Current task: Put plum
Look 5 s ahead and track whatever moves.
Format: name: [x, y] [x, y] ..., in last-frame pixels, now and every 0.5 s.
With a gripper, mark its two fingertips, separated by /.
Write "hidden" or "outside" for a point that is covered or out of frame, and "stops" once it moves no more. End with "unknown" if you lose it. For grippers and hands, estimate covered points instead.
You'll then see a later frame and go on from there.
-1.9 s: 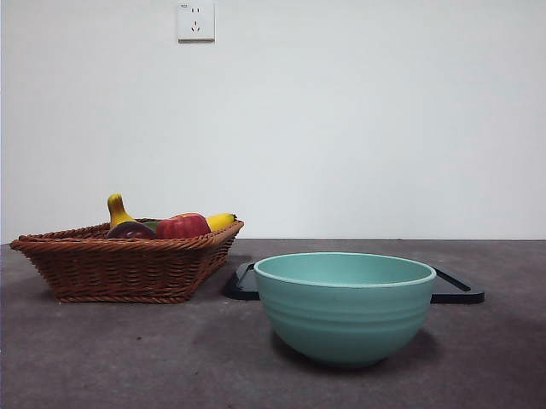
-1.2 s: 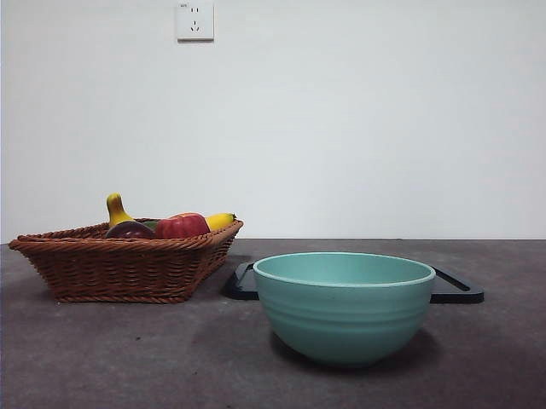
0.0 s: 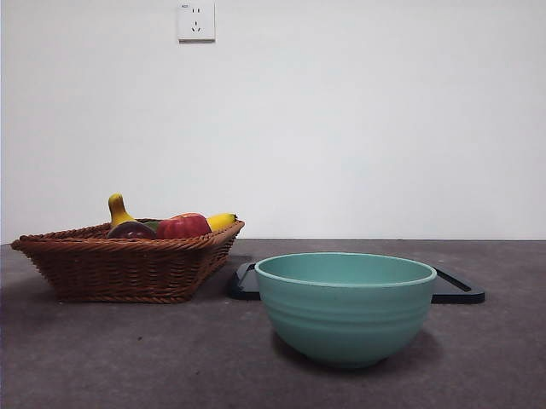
dark red plum: [131, 246] [131, 246] [131, 246] [131, 246] [131, 246] [130, 246] [130, 173] [252, 81] [339, 248] [345, 275] [351, 295]
left gripper: outside outside outside [53, 115]/[116, 91] [89, 203]/[149, 194] [107, 252]/[160, 248] [109, 180]/[158, 179] [228, 108]/[290, 82] [315, 257]/[377, 265] [323, 277]/[384, 288] [315, 241]/[375, 243]

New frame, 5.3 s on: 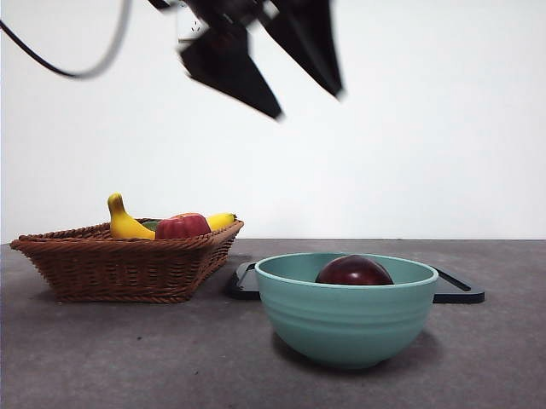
dark red plum: [354, 295] [354, 295] [354, 295] [354, 295] [352, 294] [339, 236] [336, 224] [341, 248] stops
teal bowl: [346, 309] [346, 309] [346, 309] [346, 309] [348, 309] [335, 247] [331, 232] [337, 257] stops
left gripper: [280, 118]/[340, 95] [129, 117]/[181, 71] [78, 111]/[119, 43] [73, 107]/[111, 34] [73, 107]/[111, 34] [73, 107]/[111, 34] [77, 102]/[115, 30] stops
right gripper: outside outside outside [402, 196]/[456, 224] [397, 259]/[424, 271] [380, 235]/[390, 238] [372, 222]/[380, 224] [375, 247]/[383, 249] [417, 131]/[434, 139] [463, 2]/[491, 17] [499, 0]/[531, 20]

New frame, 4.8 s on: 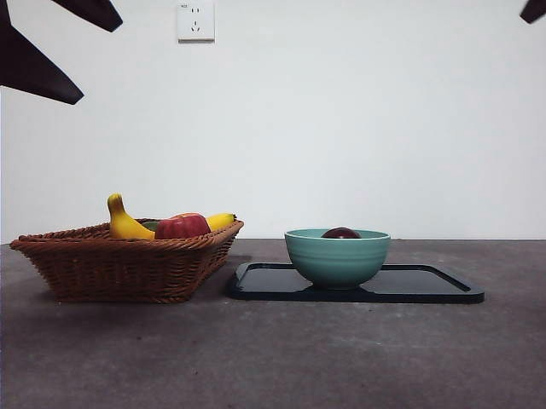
dark red plum: [341, 250] [341, 250] [341, 250] [341, 250] [341, 250] [336, 249] [330, 239] [315, 148] [276, 43] hidden [125, 217]
left gripper: [80, 99]/[118, 27] [81, 98]/[119, 27] [148, 59]/[187, 4] [281, 135]/[328, 104] [305, 230]/[355, 217] [316, 251]/[365, 241] [310, 249]/[360, 243] [298, 157]/[348, 153] [260, 58]/[310, 44] outside [115, 215]/[163, 216]
right gripper: [493, 0]/[525, 20] [508, 0]/[541, 21] [508, 0]/[541, 21] [510, 0]/[543, 22] outside outside outside outside outside outside outside

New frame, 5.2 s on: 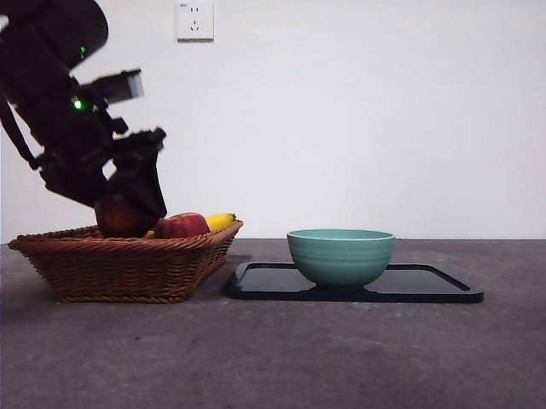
dark red plum: [125, 217] [135, 247] stops
teal bowl: [341, 259] [341, 259] [341, 259] [341, 259] [341, 259] [341, 259] [341, 259] [343, 247] [357, 127] [349, 203] [344, 268]
left gripper: [115, 215]/[163, 216] [109, 255]/[162, 253] [101, 148]/[148, 141] [37, 72]/[72, 7] [35, 71]/[68, 4] stops
right gripper: outside outside outside outside [501, 10]/[531, 50] [398, 135]/[437, 152] [374, 225]/[401, 231] [381, 237]/[388, 239] [398, 121]/[407, 124] [389, 185]/[400, 189] [384, 245]/[395, 249]

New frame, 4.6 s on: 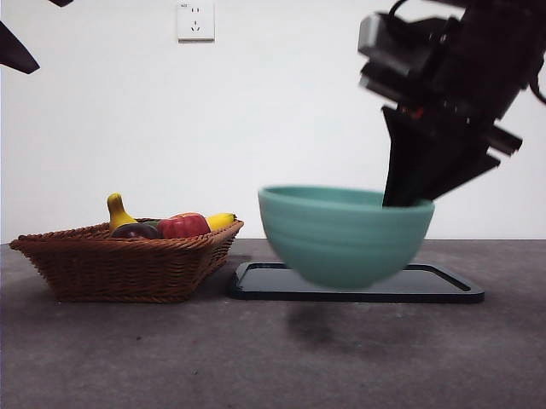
teal bowl: [346, 237] [343, 278] [342, 304] stops
left gripper: [37, 70]/[69, 3] [37, 70]/[69, 3] [37, 70]/[69, 3] [35, 70]/[68, 4] [33, 72]/[65, 5] [44, 47]/[74, 0] [45, 44]/[75, 0] [35, 7]/[65, 0] outside outside outside
right gripper: [385, 215]/[396, 219] [384, 253]/[395, 258] [378, 249]/[403, 254] [424, 93]/[461, 117] [485, 0]/[518, 32] [487, 0]/[521, 7] [481, 0]/[515, 3] stops

